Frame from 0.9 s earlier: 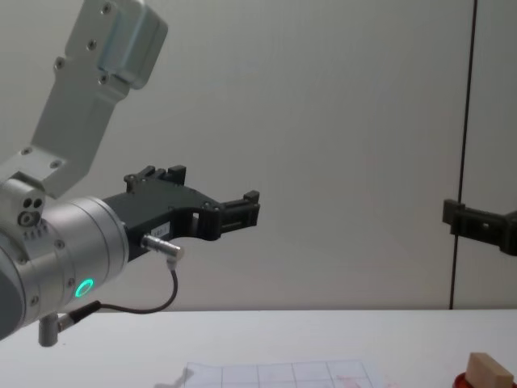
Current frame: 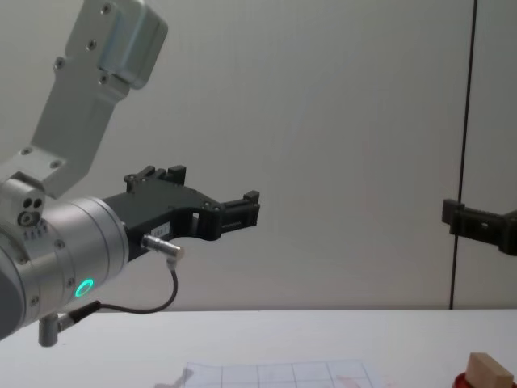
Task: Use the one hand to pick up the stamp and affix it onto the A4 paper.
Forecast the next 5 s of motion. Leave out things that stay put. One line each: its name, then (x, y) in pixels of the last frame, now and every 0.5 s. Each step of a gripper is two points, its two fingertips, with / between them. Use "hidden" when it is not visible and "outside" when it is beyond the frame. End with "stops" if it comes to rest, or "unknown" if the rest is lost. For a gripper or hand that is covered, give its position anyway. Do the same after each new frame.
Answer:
wooden block stamp: (489, 375) (489, 375) (489, 375) (489, 375) (489, 375) (489, 375) (494, 378) (497, 383) (477, 341) (458, 299) (415, 334)
round red ink pad: (486, 386) (486, 386) (486, 386) (486, 386) (486, 386) (486, 386) (494, 386) (497, 386) (493, 386) (490, 386) hidden
right gripper: (448, 210)/(515, 202) (442, 239)/(515, 230) (443, 289)/(515, 280) (444, 344)/(515, 337) (453, 362)/(513, 355) (467, 374)/(507, 369) (486, 379)/(509, 375) (490, 386)/(511, 382) (471, 341)/(492, 337) (452, 297)/(473, 293) (410, 334)/(431, 329)

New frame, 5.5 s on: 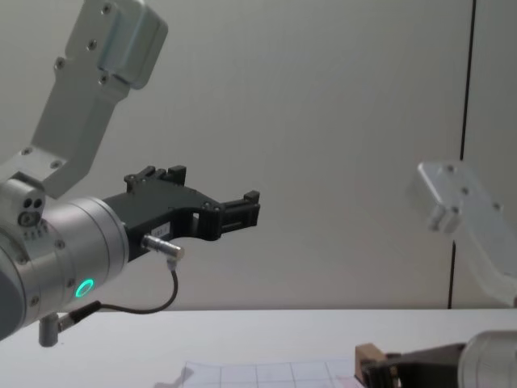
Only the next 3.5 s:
wooden block stamp: (372, 369) (368, 376) (363, 383) (373, 372) (403, 335) (434, 312) (462, 342) (491, 371)
right gripper: (367, 371)/(389, 364) outside outside outside outside (428, 308)/(450, 305) (454, 334)/(477, 331) (480, 360)/(504, 357)

